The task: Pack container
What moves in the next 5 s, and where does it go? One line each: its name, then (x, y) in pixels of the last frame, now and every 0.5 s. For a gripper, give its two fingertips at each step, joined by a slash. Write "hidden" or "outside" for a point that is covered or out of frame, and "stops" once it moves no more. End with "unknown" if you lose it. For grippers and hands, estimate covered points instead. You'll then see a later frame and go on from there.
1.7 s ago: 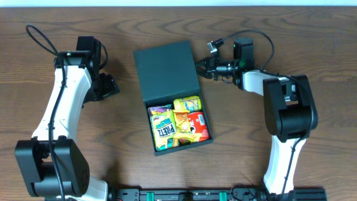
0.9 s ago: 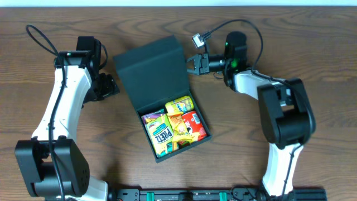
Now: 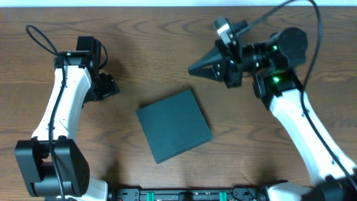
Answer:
dark green box with hinged lid: (174, 126) (174, 126) (174, 126) (174, 126) (174, 126) (189, 112) (196, 105) (196, 104) (194, 98) (190, 87) (187, 79)
right gripper: (189, 69)/(189, 71) (188, 96)/(189, 98) (187, 123)/(188, 125) (159, 142)/(158, 144) (149, 145)/(147, 147) (158, 125)/(156, 127) (165, 113)/(163, 116) (178, 118)/(176, 120) (187, 116)/(185, 117) (193, 108)/(190, 109) (194, 101)/(191, 102)

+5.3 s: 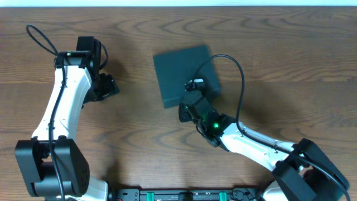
right gripper: (192, 98)/(190, 98) (190, 95)/(187, 95) (190, 97)/(187, 97) (184, 93)/(181, 94) (183, 92)/(180, 93) (225, 69)/(213, 75) (267, 71)/(239, 80) (290, 80)/(254, 89) (290, 93)/(255, 99) (290, 101)/(256, 104) (291, 107)/(258, 107)

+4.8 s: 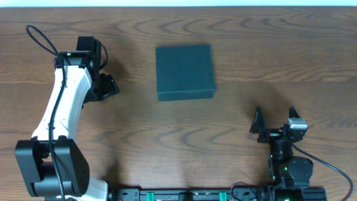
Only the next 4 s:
left gripper: (113, 92)/(86, 100) (113, 92)/(86, 100) (113, 92)/(86, 100) (106, 86)/(70, 90) (98, 79)/(54, 80) (106, 90)/(62, 88) (112, 102)/(76, 103) (110, 107)/(79, 111) (109, 108)/(79, 113)

